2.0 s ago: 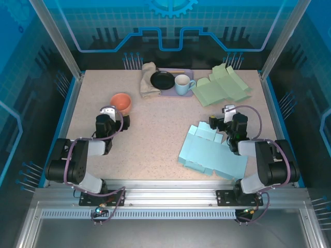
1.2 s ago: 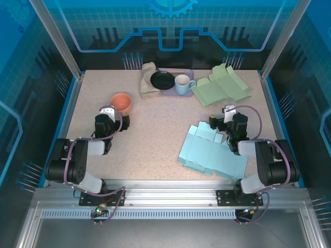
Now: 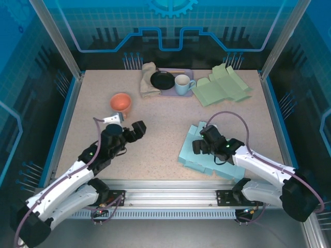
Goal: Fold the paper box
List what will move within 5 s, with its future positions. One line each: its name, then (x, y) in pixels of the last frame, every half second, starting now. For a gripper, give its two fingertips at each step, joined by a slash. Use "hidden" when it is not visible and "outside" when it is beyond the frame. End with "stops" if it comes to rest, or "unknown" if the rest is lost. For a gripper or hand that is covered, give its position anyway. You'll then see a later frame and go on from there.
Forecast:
light blue paper box: (213, 152) (203, 144) (193, 137) (189, 133) (189, 133) (191, 134) (194, 128) (192, 126) (191, 128) (190, 131) (189, 132)
robot's left gripper: (126, 128)/(141, 123) (132, 134)/(149, 130) (133, 135)/(150, 130) (148, 140)/(165, 136) (159, 138)/(169, 135) (162, 132)/(163, 132) (171, 113)/(171, 113) (172, 107)/(172, 107) (171, 110)/(172, 111) (171, 112)/(171, 113) (171, 113)/(171, 113)
robot's right gripper: (197, 145)/(216, 142) (188, 148)/(206, 148) (172, 124)/(188, 129) (193, 112)/(212, 113) (193, 128)/(211, 126) (193, 127)/(211, 124) (188, 111)/(205, 102) (202, 103)/(209, 88) (208, 116)/(212, 103) (210, 116)/(213, 105) (210, 119)/(211, 112)

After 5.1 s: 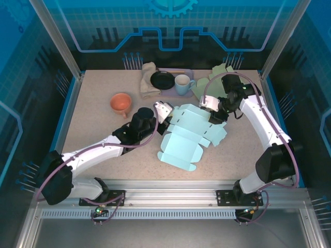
light blue paper box: (189, 133) (185, 133) (183, 133) (182, 134) (182, 133) (181, 133) (180, 133) (180, 137) (180, 137) (181, 136) (177, 137)
robot's left gripper: (170, 113)/(170, 113) (169, 113)/(169, 114) (142, 107)/(151, 108) (161, 106)/(167, 105) (170, 100)/(176, 98) (178, 106)/(183, 104) (178, 107)/(183, 106) (162, 126)/(171, 127) (157, 124)/(169, 126) (165, 129)/(172, 130) (145, 129)/(153, 127)
robot's right gripper: (210, 120)/(211, 113) (210, 118)/(210, 118) (203, 119)/(203, 119) (203, 119)/(203, 119) (203, 119)/(203, 119) (203, 119)/(203, 119) (201, 119)/(201, 119) (200, 121)/(200, 121) (199, 123)/(199, 123) (198, 120)/(198, 120) (191, 118)/(191, 118)

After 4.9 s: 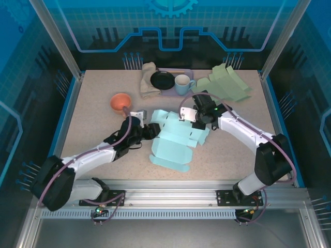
robot's left gripper: (151, 127)/(159, 126) (135, 129)/(143, 128) (140, 131)/(148, 131) (144, 133)/(151, 134) (136, 130)/(143, 130) (145, 135)/(151, 136) (149, 132)/(155, 134) (153, 133)/(157, 134) (157, 134)/(161, 136) (157, 131)/(164, 134) (159, 129)/(166, 131)
robot's right gripper: (193, 119)/(193, 119) (187, 114)/(187, 114) (183, 118)/(183, 118) (183, 120)/(183, 120) (183, 116)/(183, 116) stops

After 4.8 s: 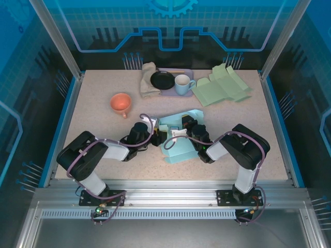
light blue paper box: (180, 135) (179, 133) (179, 133) (176, 132) (175, 131) stops
robot's left gripper: (159, 130)/(166, 133) (159, 127)/(165, 129) (159, 124)/(164, 125) (156, 122)/(157, 122) (155, 120)/(157, 120) (153, 121)/(157, 120) (150, 126)/(159, 126) (154, 122)/(162, 123) (158, 121)/(159, 121) stops
robot's right gripper: (184, 116)/(184, 116) (184, 116)/(184, 116) (184, 116)/(184, 116) (181, 116)/(181, 116) (180, 115)/(180, 115) (181, 115)/(181, 115) (182, 115)/(182, 115) (182, 115)/(182, 115) (182, 115)/(182, 115) (185, 118)/(185, 115) (198, 112)/(210, 103)

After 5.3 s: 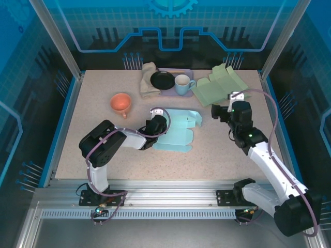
robot's right gripper: (216, 105)/(236, 105) (194, 112)/(210, 114) (184, 112)/(197, 116) (183, 114)/(193, 117) (184, 117)/(189, 119) (187, 118)/(194, 122) (194, 128)/(202, 131) (195, 127)/(202, 129) (191, 125)/(197, 126) (185, 128)/(191, 128) (184, 128)/(191, 127)

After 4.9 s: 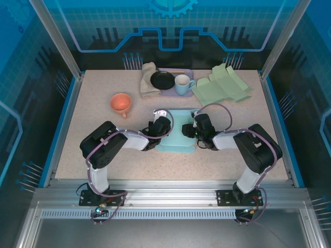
robot's left gripper: (161, 122)/(162, 122) (162, 121)/(163, 122) (163, 121)/(164, 122) (164, 121)/(165, 121) (164, 121)/(165, 121) (165, 121)/(166, 122) (164, 123)/(165, 123) (163, 126)/(164, 127) (162, 127)/(163, 127) (158, 129)/(159, 129) (155, 128)/(156, 128)
robot's right gripper: (184, 127)/(190, 127) (198, 120)/(209, 119) (209, 128)/(219, 124) (200, 128)/(208, 122) (198, 126)/(205, 122) (195, 125)/(200, 122) (190, 126)/(195, 124) (190, 123)/(194, 122) (194, 119)/(197, 119) (187, 124)/(194, 124) (183, 127)/(190, 126)

